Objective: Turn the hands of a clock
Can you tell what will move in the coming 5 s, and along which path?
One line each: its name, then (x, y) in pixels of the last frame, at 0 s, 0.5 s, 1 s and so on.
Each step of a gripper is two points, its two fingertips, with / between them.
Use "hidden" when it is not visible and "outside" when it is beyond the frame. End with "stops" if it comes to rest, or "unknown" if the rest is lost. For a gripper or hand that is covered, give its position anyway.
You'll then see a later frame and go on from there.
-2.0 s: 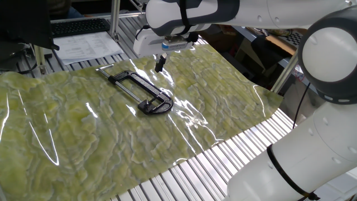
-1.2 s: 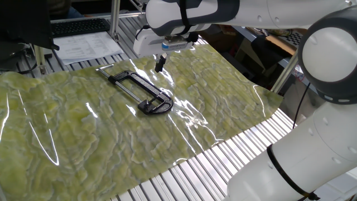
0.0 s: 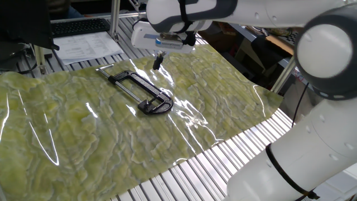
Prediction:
robot gripper: (154, 69)/(157, 69) (151, 66)/(154, 66) (150, 63)/(153, 63) (150, 61)/(152, 62) (150, 62)/(152, 62) (150, 62)/(153, 63) (150, 62)/(153, 63) (150, 67)/(153, 67) (150, 72)/(152, 72) (150, 76)/(152, 77) (150, 80)/(152, 81)

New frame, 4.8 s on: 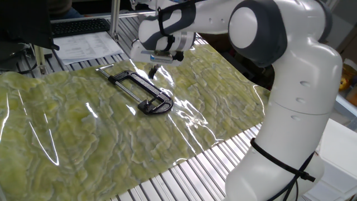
robot gripper: (150, 78)/(152, 79) (150, 83)/(152, 84) (151, 87)/(153, 87) (152, 89)/(155, 90) (154, 91)/(157, 92) (155, 92)/(157, 93) stops

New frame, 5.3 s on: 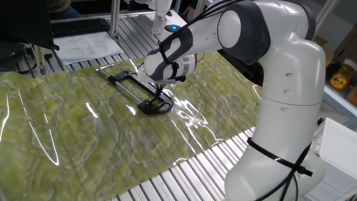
robot gripper: (156, 95)/(159, 95) (158, 96)/(161, 96) (162, 94)/(165, 95) (164, 95)/(166, 96) (165, 96)/(168, 97) (166, 96)/(169, 96) (166, 95)/(169, 96) (164, 96)/(167, 96) (162, 96)/(165, 97) (163, 98)/(166, 99) (164, 101)/(167, 101)

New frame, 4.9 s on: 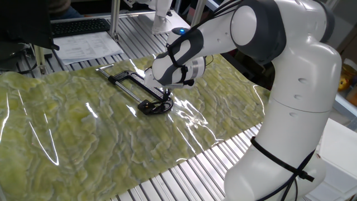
black clock hand: (158, 102) (158, 104) (159, 106) (159, 107) (159, 109) (159, 109) (159, 109) (159, 110) stops
robot gripper: (163, 100)/(166, 100) (166, 103)/(169, 104) (169, 106)/(171, 107) (170, 108)/(172, 109) (170, 110)/(172, 111) (169, 109)/(172, 110) (169, 110)/(172, 110) (168, 112)/(171, 113) (168, 114)/(171, 115) (167, 116)/(171, 117) (167, 118)/(170, 119)

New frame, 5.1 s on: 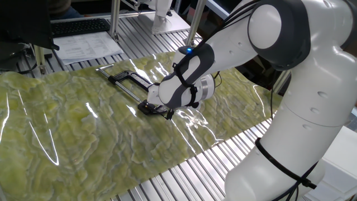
black clock hand: (157, 112) (157, 113) (157, 113) (157, 113) (157, 113) (156, 113) (156, 114) (155, 114) (153, 115) (151, 116) (149, 116)
robot gripper: (167, 118)/(170, 119) (166, 120)/(170, 120) (166, 120)/(170, 121) (166, 120)/(170, 121) (166, 121)/(170, 121) (166, 121)/(169, 122) (164, 122)/(167, 123) (163, 123)/(166, 124) (160, 124)/(163, 125) (156, 126)/(159, 127) (151, 128)/(155, 129)

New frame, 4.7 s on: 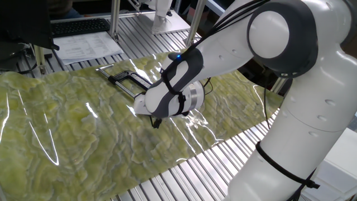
black clock hand: (150, 116) (148, 116) (147, 116) (146, 116) (146, 116) (146, 116) (147, 116) (147, 116) (145, 116) (140, 114) (138, 113)
robot gripper: (154, 127)/(157, 128) (150, 128)/(153, 130) (147, 127)/(151, 128) (146, 127)/(149, 128) (145, 127)/(148, 127) (147, 129)/(151, 130) (152, 130)/(155, 130) (151, 127)/(155, 127) (146, 123)/(149, 124) (138, 120)/(142, 121) (135, 117)/(138, 117)

